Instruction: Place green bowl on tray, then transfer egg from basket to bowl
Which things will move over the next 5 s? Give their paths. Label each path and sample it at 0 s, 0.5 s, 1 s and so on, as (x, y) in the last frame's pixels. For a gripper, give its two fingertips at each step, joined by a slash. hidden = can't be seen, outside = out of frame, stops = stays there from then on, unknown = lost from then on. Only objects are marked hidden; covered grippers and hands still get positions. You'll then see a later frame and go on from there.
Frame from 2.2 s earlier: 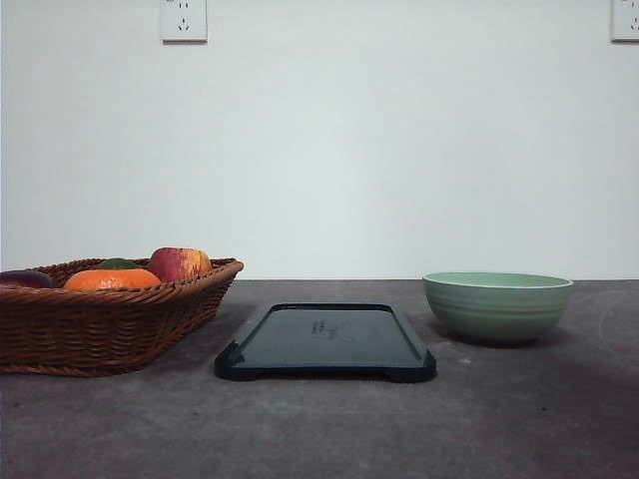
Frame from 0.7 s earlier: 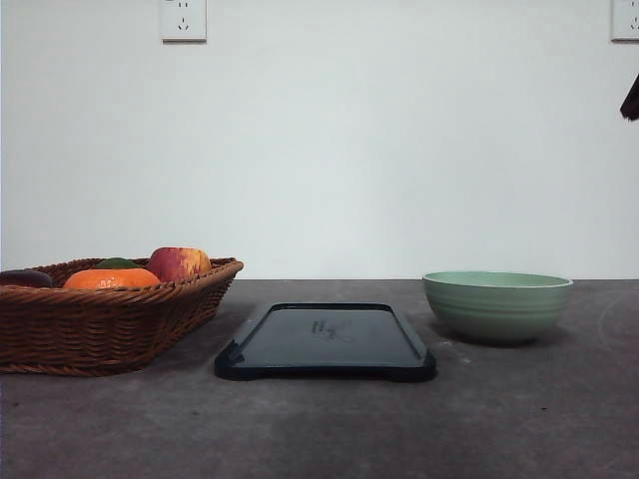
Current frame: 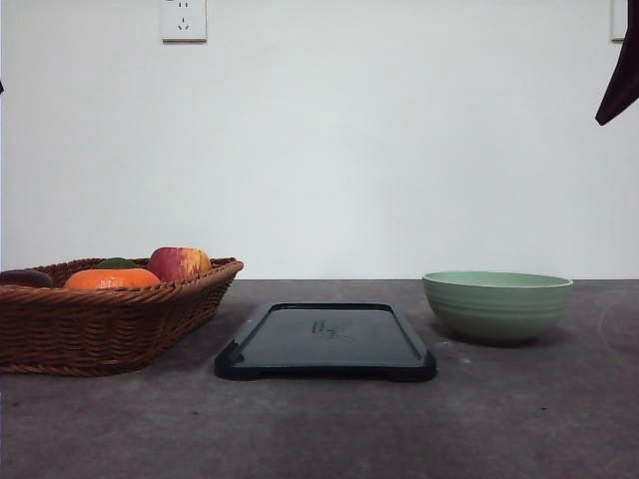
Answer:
green bowl: (497, 307) (497, 307) (497, 307) (500, 307) (501, 287) (440, 212) (336, 240) (318, 278) (318, 298) stops
robot's left gripper: outside outside outside outside/(5, 86) stops
robot's right gripper: (602, 126)/outside (591, 169)/(629, 180) (546, 225)/(579, 232) (553, 299)/(573, 302) (567, 290)/(567, 290) (484, 206)/(484, 206) (365, 232)/(365, 232) (370, 279)/(370, 279) (368, 296)/(374, 297) (363, 264)/(383, 268) (364, 191)/(385, 196)

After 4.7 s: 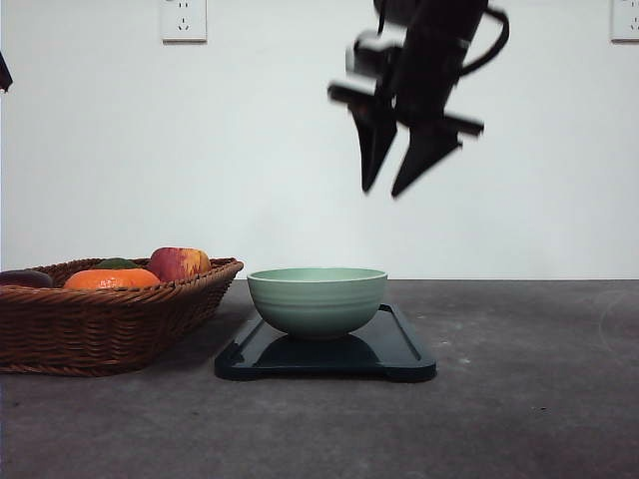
brown egg: hidden hidden hidden hidden hidden hidden hidden hidden (105, 261) (146, 130) (212, 139)
robot's left gripper: outside/(3, 87) outside/(2, 88) outside/(10, 88) (49, 141)/(86, 125) (94, 216)/(131, 206) (107, 279)/(142, 273) (102, 315)/(139, 310) (113, 315)/(129, 313) (109, 305)/(126, 302) (139, 142)/(154, 136) (241, 95)/(255, 85)
robot's right gripper: (363, 195)/(383, 200) (410, 188)/(433, 192) (555, 171)/(582, 174) (592, 127)/(620, 131) (592, 127)/(620, 131) (584, 118)/(612, 123) stops

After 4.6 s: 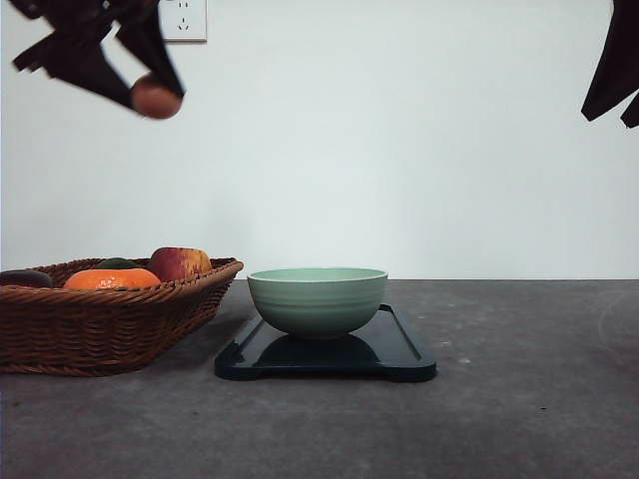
brown egg: (156, 97) (226, 150) (296, 203) (312, 236) (314, 263) (316, 285) hidden hidden hidden hidden hidden
robot's left gripper: (160, 111)/(174, 103) (261, 103)/(275, 93) (314, 194)/(329, 188) (322, 271)/(338, 267) (321, 296)/(337, 293) (320, 300)/(344, 295) (324, 304)/(352, 298) (314, 262)/(343, 254) (226, 156)/(254, 143) (44, 139)/(78, 122) outside
robot's right gripper: (584, 117)/(612, 123) (584, 117)/(612, 123) (583, 117)/(612, 123) (583, 117)/(612, 123) (583, 117)/(612, 123) (583, 117)/(612, 123) (588, 123)/(617, 129) (600, 135)/(629, 141) (601, 136)/(630, 141) (601, 136)/(630, 141) (615, 139)/(617, 139)

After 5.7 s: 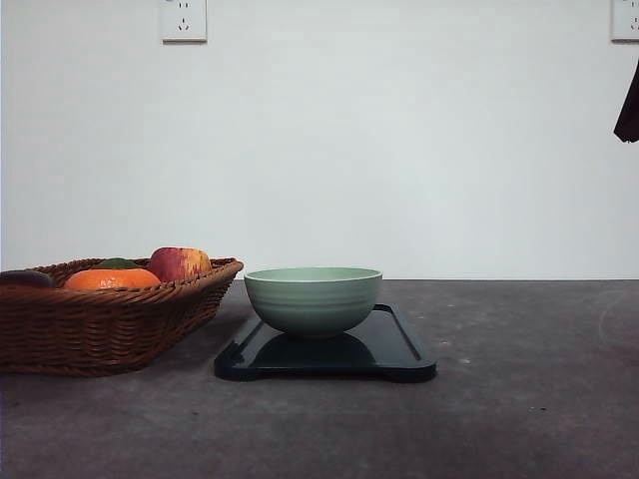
robot's right gripper: (614, 139)/(617, 139) (614, 139)/(617, 139) (614, 138)/(617, 138) (614, 138)/(616, 138) outside outside outside outside stops

